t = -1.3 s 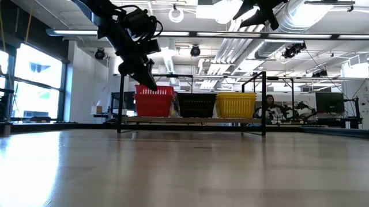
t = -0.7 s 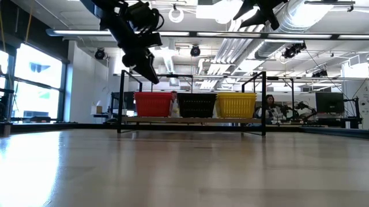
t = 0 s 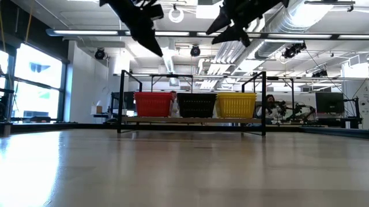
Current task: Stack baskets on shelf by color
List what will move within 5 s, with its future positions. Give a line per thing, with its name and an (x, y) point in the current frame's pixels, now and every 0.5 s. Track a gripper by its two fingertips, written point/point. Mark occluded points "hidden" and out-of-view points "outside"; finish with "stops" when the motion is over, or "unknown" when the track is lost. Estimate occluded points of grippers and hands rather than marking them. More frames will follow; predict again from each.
left gripper: (161, 57)/(163, 55) (150, 36)/(152, 35) (148, 35)/(150, 33) (147, 36)/(148, 35) (145, 38)/(147, 36) (143, 34)/(145, 30) (142, 27)/(142, 22) (131, 12)/(129, 7) (114, 21)/(111, 14) (104, 36)/(100, 27) (99, 41)/(94, 33)
right gripper: (212, 44)/(205, 35) (198, 74)/(191, 65) (194, 94)/(185, 89) (193, 92)/(184, 86) (192, 91)/(182, 83) (210, 71)/(201, 64) (232, 47)/(225, 40) (255, 27)/(251, 20) (277, 24)/(276, 14) (283, 39)/(284, 27) (281, 57)/(281, 45)

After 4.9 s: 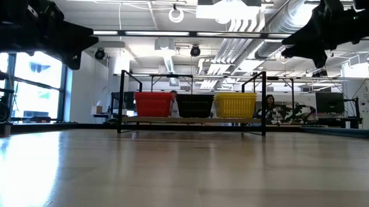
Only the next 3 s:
left gripper: (99, 40)/(94, 32) (99, 48)/(95, 41) (98, 56)/(96, 49) (99, 62)/(98, 56) stops
right gripper: (281, 55)/(281, 43) (278, 67)/(279, 56) (276, 77)/(277, 68) (276, 81)/(278, 73) stops

